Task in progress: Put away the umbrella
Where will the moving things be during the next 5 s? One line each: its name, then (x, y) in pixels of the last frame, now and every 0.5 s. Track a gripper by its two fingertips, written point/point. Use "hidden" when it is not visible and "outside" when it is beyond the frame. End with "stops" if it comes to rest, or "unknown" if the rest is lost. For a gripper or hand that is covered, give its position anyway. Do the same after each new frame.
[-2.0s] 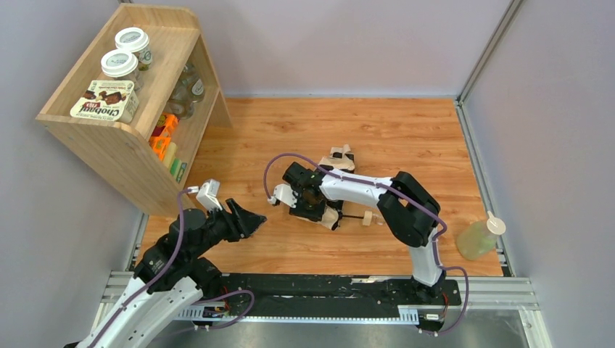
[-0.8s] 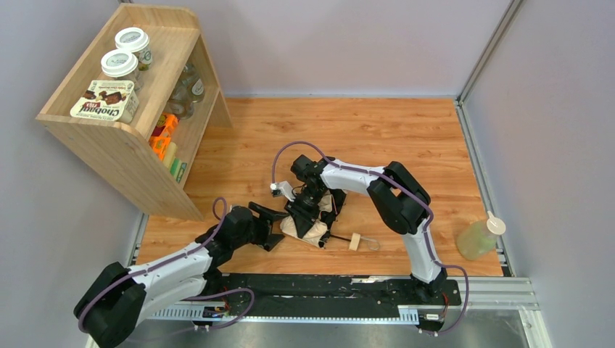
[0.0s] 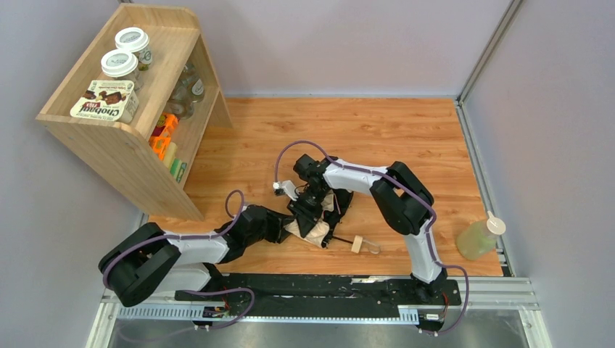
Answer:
beige and black folding umbrella: (321, 217) (321, 218) (320, 216) (319, 213) (314, 211) (309, 210) stops
robot's left gripper: (294, 226)/(296, 218) (291, 226)/(293, 219) (288, 230)/(290, 222) (287, 236)/(290, 228) (280, 233)/(282, 225) (277, 229)/(280, 220) (260, 224)/(265, 207) (272, 233)/(278, 215) (281, 227)/(287, 211) (284, 217)/(285, 215) (283, 220)/(285, 216)
robot's right gripper: (303, 236)/(304, 233) (298, 241)/(304, 227) (309, 226)/(323, 201) (301, 247)/(309, 223) (293, 236)/(296, 229) (290, 236)/(293, 228) (286, 231)/(290, 225) (288, 228)/(290, 225) (288, 227)/(290, 224) (288, 226)/(291, 223) (293, 233)/(307, 211)

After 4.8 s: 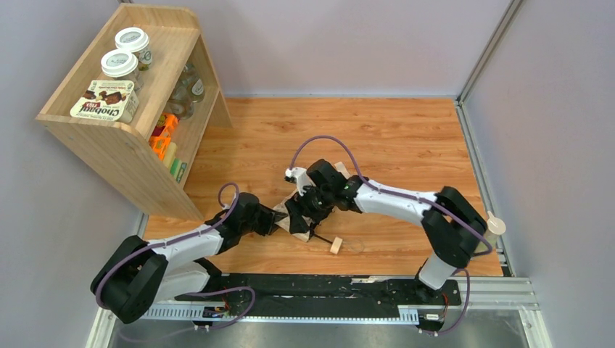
robot's left gripper: (282, 220)/(284, 216) (285, 222)/(287, 216) (286, 222)/(288, 217) (269, 221)/(277, 203) (265, 220)/(272, 202) (268, 220)/(275, 202) (266, 216)/(273, 198) (272, 212)/(275, 205) (280, 207)/(280, 207) stops
robot's right gripper: (290, 231)/(303, 215) (291, 238)/(302, 215) (296, 225)/(298, 222) (291, 225)/(294, 220) (283, 220)/(286, 217) (284, 220)/(286, 217) (284, 220)/(286, 217) (284, 220)/(286, 216) (288, 219)/(295, 211) (290, 228)/(301, 205) (292, 214)/(294, 211)

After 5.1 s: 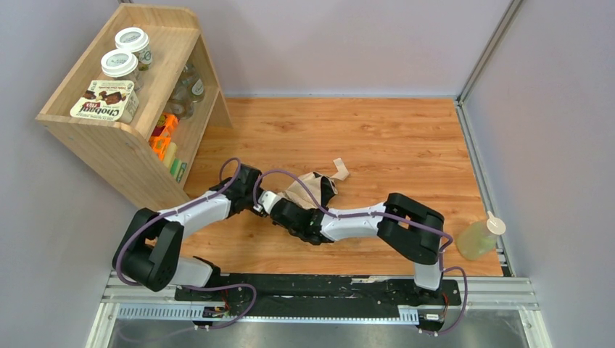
robot's left gripper: (281, 208)/(281, 208) (269, 213)/(279, 197) (276, 215)/(285, 200) (281, 212)/(289, 200) (288, 209)/(291, 204) (289, 212)/(293, 205) (288, 213)/(293, 207) (289, 212)/(293, 205) (274, 211)/(284, 196) (276, 212)/(285, 196) (283, 217)/(292, 200)
robot's right gripper: (293, 214)/(294, 213) (292, 219)/(295, 215) (289, 216)/(291, 214) (290, 216)/(292, 214) (292, 216)/(298, 212) (289, 231)/(302, 210) (295, 218)/(305, 203) (297, 218)/(303, 211) (289, 219)/(294, 213) stops

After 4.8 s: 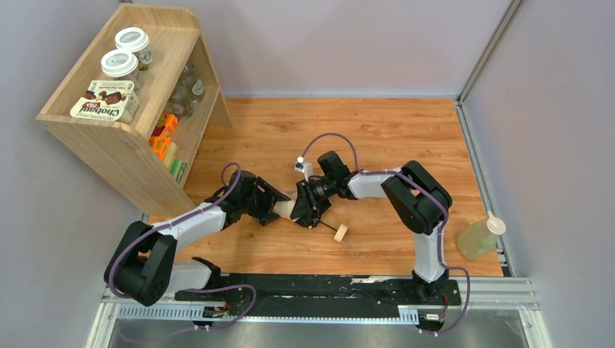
robot's right gripper: (293, 219)/(296, 216) (295, 217)/(299, 215) (295, 217)/(303, 213) (286, 224)/(305, 204) (296, 221)/(307, 209) (297, 225)/(304, 220) (288, 220)/(292, 217) (287, 219)/(290, 216) (287, 218)/(290, 215) (290, 226)/(307, 213) (326, 210)/(344, 216)

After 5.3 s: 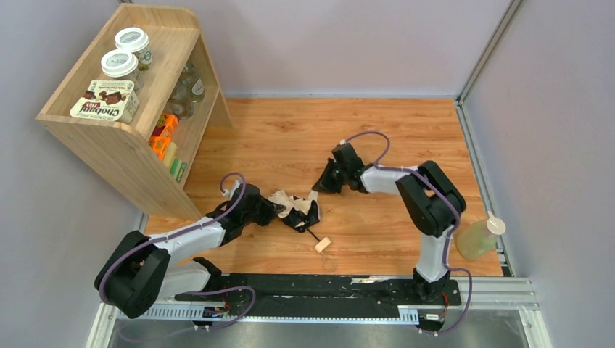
robot's left gripper: (282, 209)/(282, 209) (282, 209)/(282, 209) (282, 210)/(282, 210) (282, 210)/(282, 210) (272, 218)/(283, 203) (276, 215)/(287, 200) (283, 217)/(294, 203) (293, 206)/(293, 206) stops
robot's right gripper: (313, 187)/(313, 187) (301, 169)/(314, 171) (286, 222)/(302, 203) (290, 216)/(294, 212) (290, 219)/(295, 215) (294, 215)/(297, 214) (294, 214)/(297, 213) (297, 208)/(300, 208) (298, 206)/(315, 199) (295, 208)/(316, 195) (303, 208)/(308, 205)

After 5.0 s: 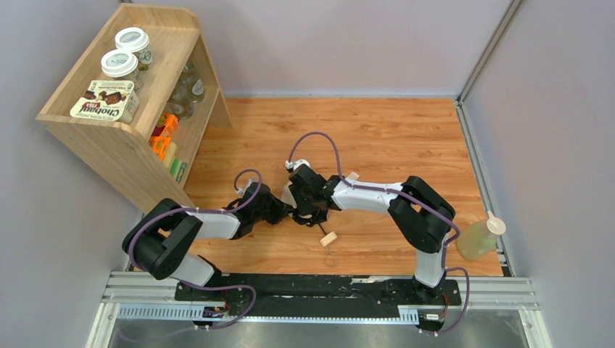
beige and black folding umbrella: (307, 205) (329, 175) (335, 168) (320, 189) (306, 200) (301, 204) (301, 205) (301, 205) (303, 206) (302, 208) (300, 211)
robot's left gripper: (293, 210)/(293, 210) (279, 214)/(287, 208) (262, 202)/(272, 196) (256, 220)/(265, 213) (257, 226)/(267, 214) (268, 221)/(275, 203) (268, 216)/(276, 198) (277, 203)/(279, 199) (282, 200)/(282, 199) (282, 203)/(283, 201) (280, 205)/(281, 203)
robot's right gripper: (302, 208)/(309, 204) (312, 202)/(318, 198) (352, 122)/(360, 117) (315, 201)/(317, 194) (293, 215)/(296, 208) (286, 217)/(289, 210) (286, 216)/(288, 209) (287, 214)/(290, 207) (291, 223)/(303, 206) (286, 217)/(305, 198) (291, 214)/(295, 211)

